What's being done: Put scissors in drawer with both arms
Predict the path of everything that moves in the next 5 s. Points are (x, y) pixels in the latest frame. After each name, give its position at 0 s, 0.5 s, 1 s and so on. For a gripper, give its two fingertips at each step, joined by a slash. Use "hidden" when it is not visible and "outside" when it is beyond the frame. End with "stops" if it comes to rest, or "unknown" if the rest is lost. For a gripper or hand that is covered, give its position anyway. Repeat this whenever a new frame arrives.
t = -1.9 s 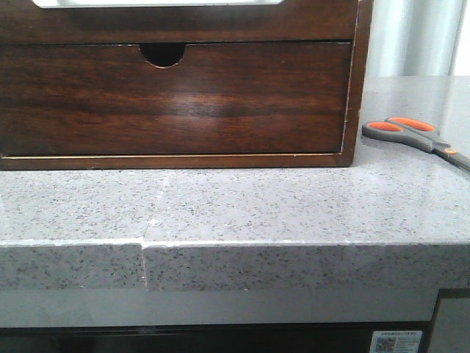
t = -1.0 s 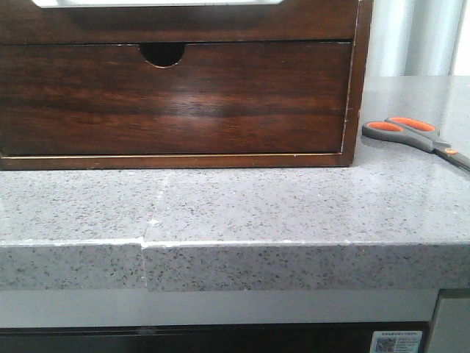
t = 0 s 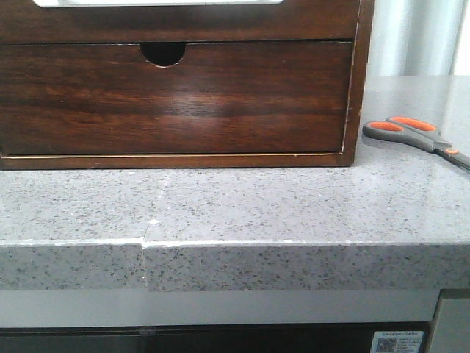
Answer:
left gripper: outside outside outside outside outside outside outside (59, 9)/(51, 0) outside (87, 8)/(83, 0) (85, 4)/(82, 0)

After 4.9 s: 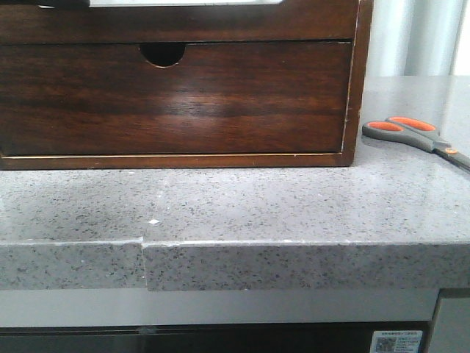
wooden drawer with white handle: (178, 21) (178, 22) (187, 28) (196, 32) stops
left gripper: (88, 4)/(85, 0) (72, 4)/(70, 0) outside outside outside outside outside outside outside outside outside
right gripper: outside outside outside outside outside (458, 118)/(469, 110) (446, 146)/(469, 136) (444, 173)/(469, 165) (465, 174)/(469, 168) outside outside

